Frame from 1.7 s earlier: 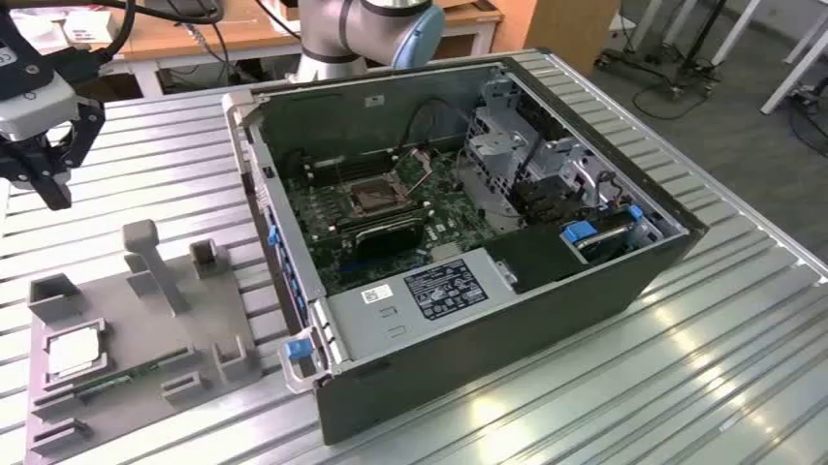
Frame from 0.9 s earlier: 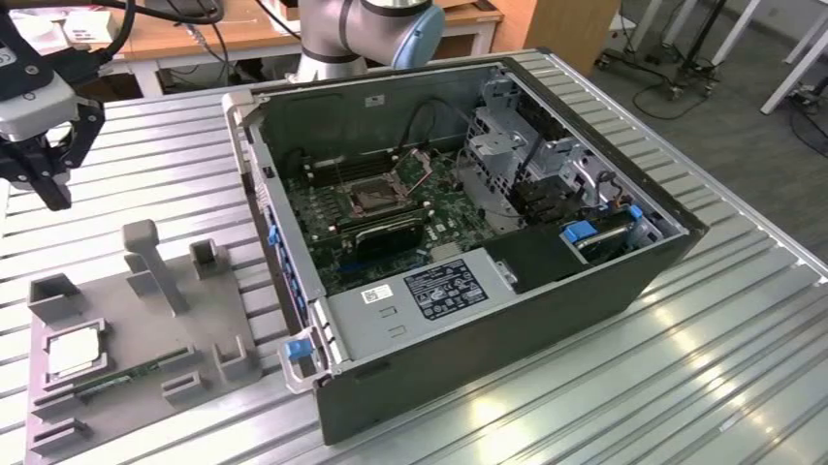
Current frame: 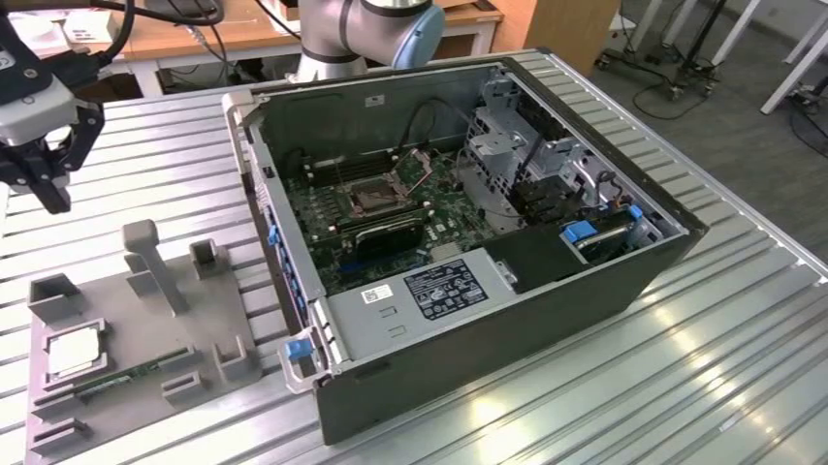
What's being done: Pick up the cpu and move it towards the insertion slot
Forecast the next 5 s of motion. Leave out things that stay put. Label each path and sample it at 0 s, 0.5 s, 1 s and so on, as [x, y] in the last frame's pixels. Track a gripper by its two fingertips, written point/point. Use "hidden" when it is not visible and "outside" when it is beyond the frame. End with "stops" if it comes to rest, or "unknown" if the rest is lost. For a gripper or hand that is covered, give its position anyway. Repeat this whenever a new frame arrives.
gripper: [149, 273]/[148, 273] [149, 275]/[148, 275] [149, 276]/[149, 276] [150, 278]/[149, 278] [150, 281]/[149, 281] [150, 284]/[150, 284] [151, 285]/[150, 285] [150, 286]/[150, 286] stops

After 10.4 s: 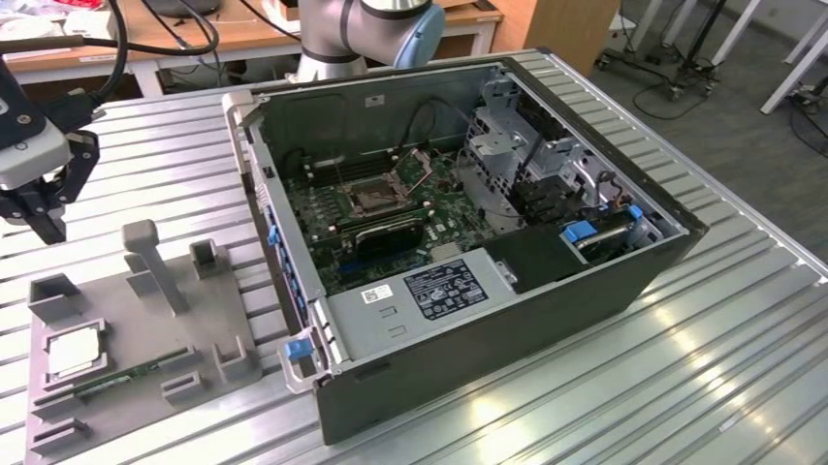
gripper: [145, 300]/[144, 300] [145, 301]/[145, 301] [146, 304]/[146, 304] [147, 307]/[146, 307] [147, 308]/[146, 308] [147, 309]/[147, 309] [148, 311]/[148, 311] stops

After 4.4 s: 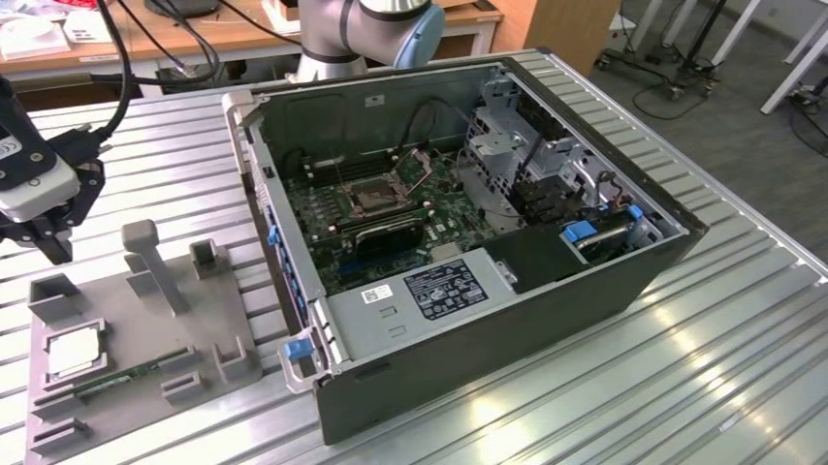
gripper: [146, 316]/[146, 316] [147, 317]/[146, 317] [147, 318]/[147, 318] [148, 320]/[148, 320] [149, 322]/[149, 322] [150, 323]/[150, 323] [151, 324]/[150, 324] [150, 325]/[149, 325] [146, 327]/[146, 328] [141, 330]/[140, 331] [135, 334]/[134, 334]

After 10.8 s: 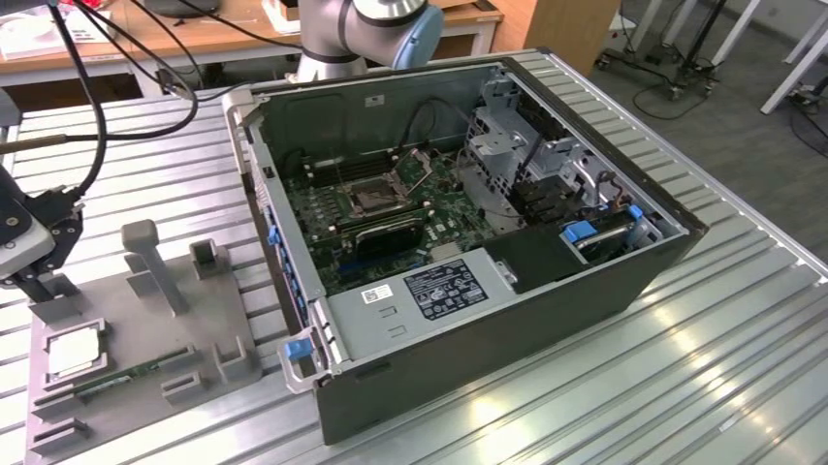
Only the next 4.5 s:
gripper: [125, 350]/[124, 350] [124, 350]/[124, 351] [123, 352]/[123, 352] [123, 355]/[122, 355] [122, 357]/[122, 357] [123, 358]/[122, 358] [123, 359]/[123, 359] [124, 361]/[124, 362] [124, 365]/[124, 365] [124, 368]/[124, 369]

